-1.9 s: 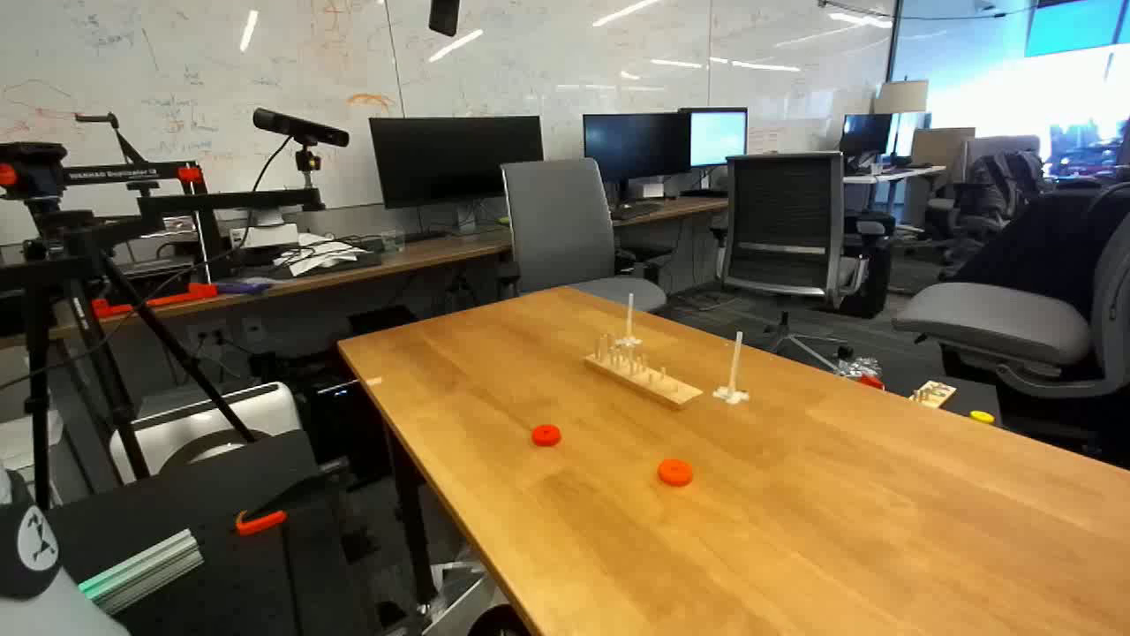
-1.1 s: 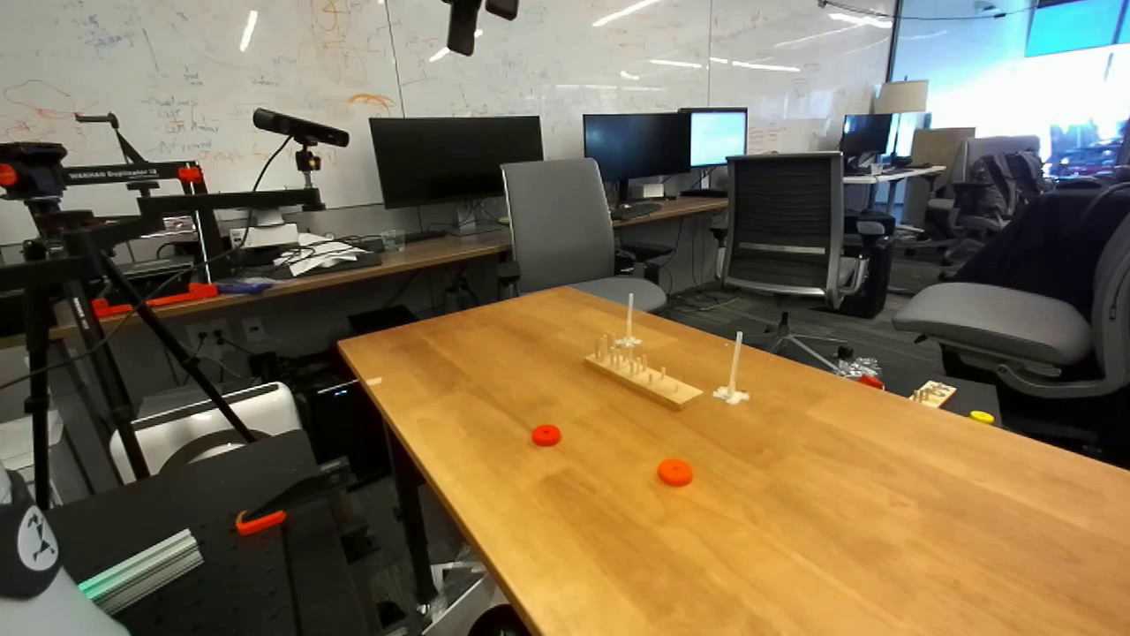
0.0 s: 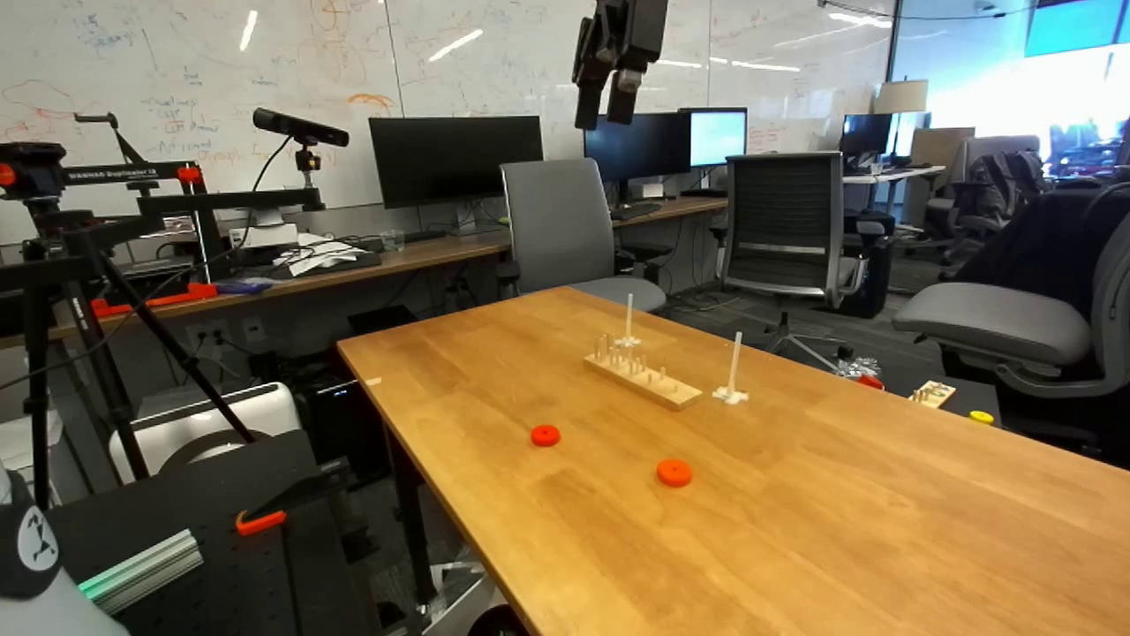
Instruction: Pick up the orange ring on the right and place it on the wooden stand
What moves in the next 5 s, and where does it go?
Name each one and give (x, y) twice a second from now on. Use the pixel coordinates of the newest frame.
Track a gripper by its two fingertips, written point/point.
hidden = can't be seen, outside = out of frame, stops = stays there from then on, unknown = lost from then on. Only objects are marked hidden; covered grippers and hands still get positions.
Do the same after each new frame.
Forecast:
gripper: (622, 122)/(589, 130) (679, 236)/(646, 223) (734, 348)/(704, 321) (742, 399)/(714, 367) (778, 435)/(725, 417) (776, 437)/(715, 428) (828, 431)/(742, 448) (779, 403)/(694, 423) (761, 389)/(677, 406) (762, 392)/(677, 408) (721, 411)/(649, 422)

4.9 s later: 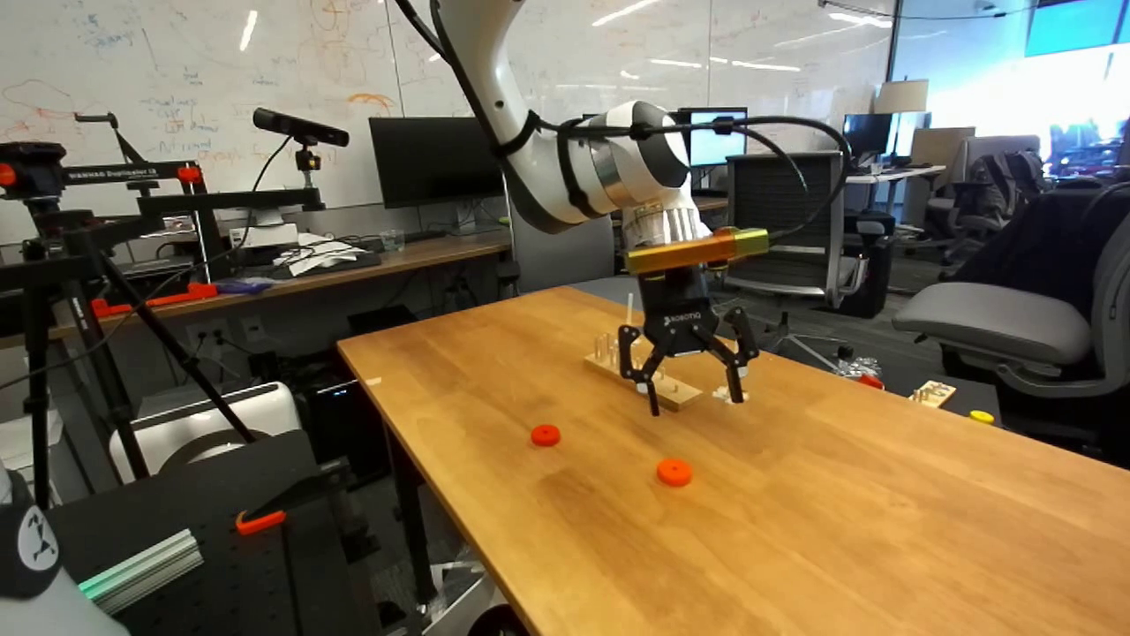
gripper: (737, 402)/(661, 415) (685, 437)/(621, 444) (682, 454)/(623, 460) (678, 454)/(618, 462) (668, 443)/(604, 450) (686, 429)/(617, 428) (711, 453)/(638, 438) (717, 485)/(642, 456) (709, 505)/(634, 470) (699, 470)/(627, 444) (724, 445)/(653, 423)

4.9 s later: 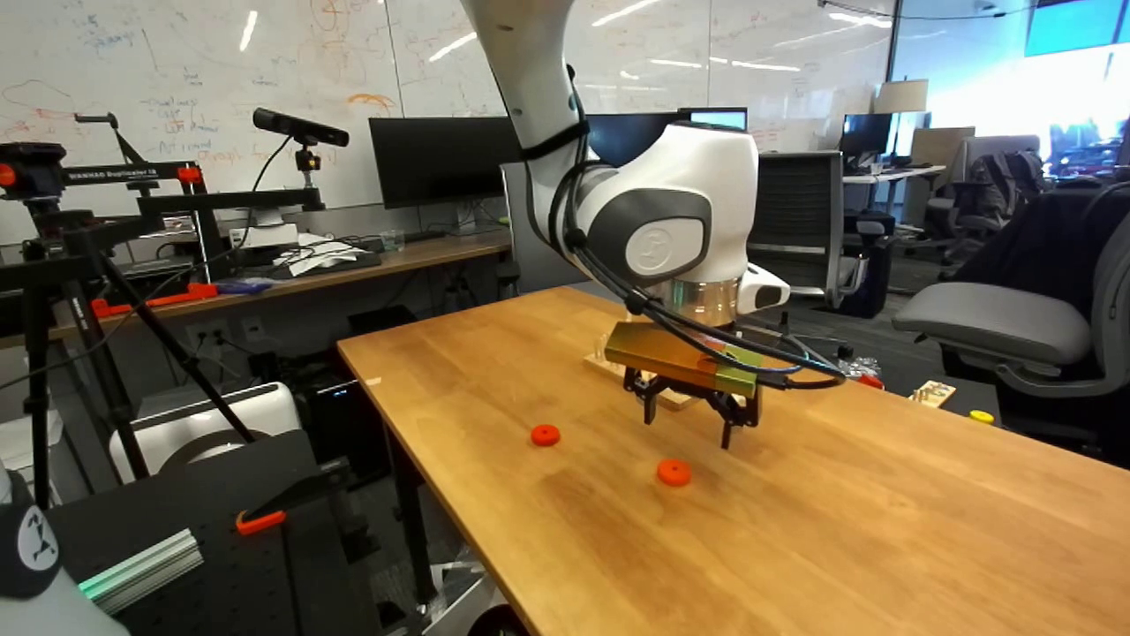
orange ring: (674, 472) (674, 472) (674, 472) (676, 472) (677, 473) (655, 455) (637, 414) (633, 377) (632, 352) stops
gripper: (721, 443)/(650, 422) (735, 467)/(663, 441) (711, 483)/(641, 455) (705, 485)/(652, 463) (697, 480)/(665, 467) (677, 466)/(646, 454) (647, 419)/(619, 410) (653, 379)/(626, 372) (647, 354)/(621, 347) stops

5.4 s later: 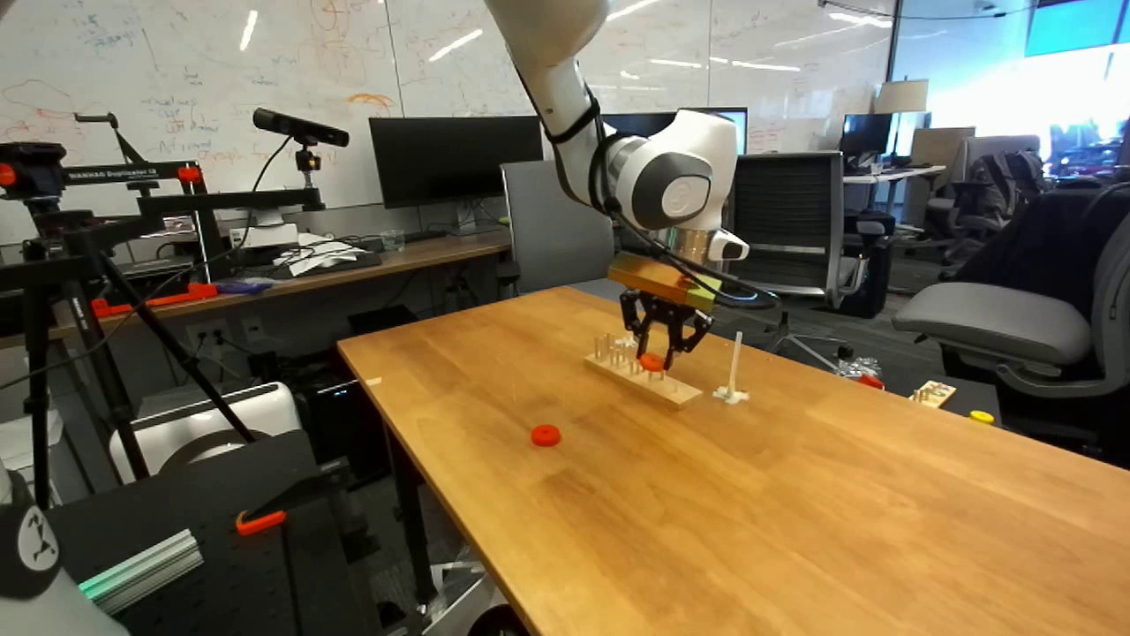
orange ring: (652, 362) (653, 365) (656, 366) (653, 369) (647, 373) (641, 376) (633, 372) (625, 368) (619, 363) (625, 354) (625, 352)
gripper: (666, 367)/(642, 358) (668, 370)/(644, 361) (669, 369)/(645, 360) (672, 377)/(648, 367) (668, 379)/(644, 370) (657, 380)/(632, 372) (637, 383)/(614, 375) (631, 375)/(607, 367) (632, 367)/(608, 360) (639, 358)/(615, 351) (639, 355)/(615, 348)

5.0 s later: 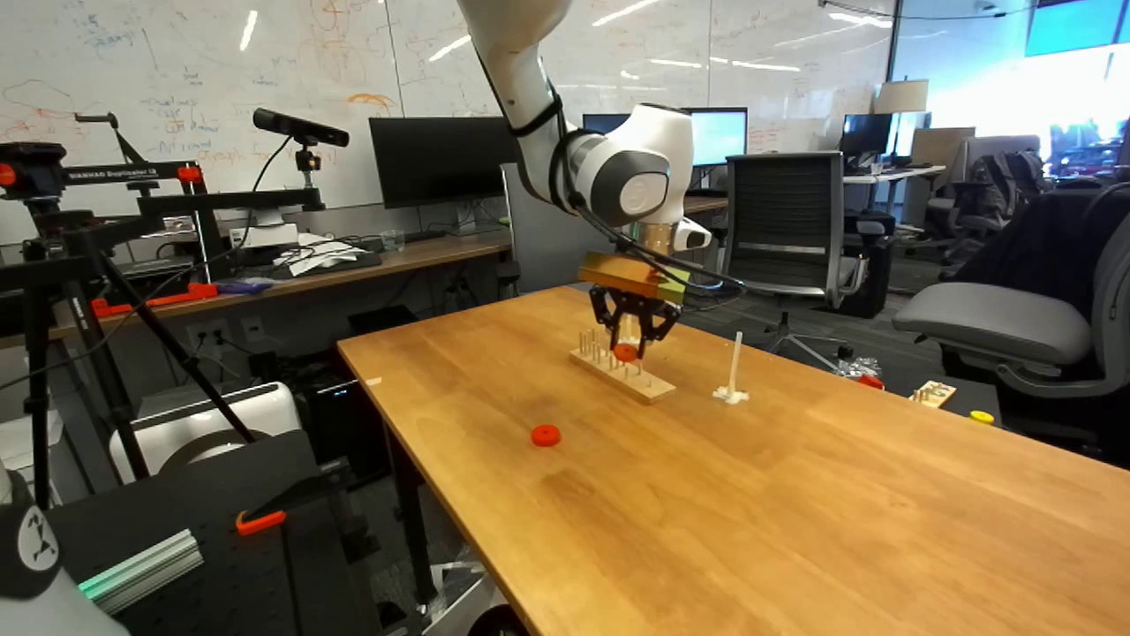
gripper: (639, 355)/(615, 348) (637, 357)/(613, 350) (636, 359)/(612, 352) (626, 375)/(603, 367) (631, 366)/(607, 359) (632, 363)/(609, 356) stops

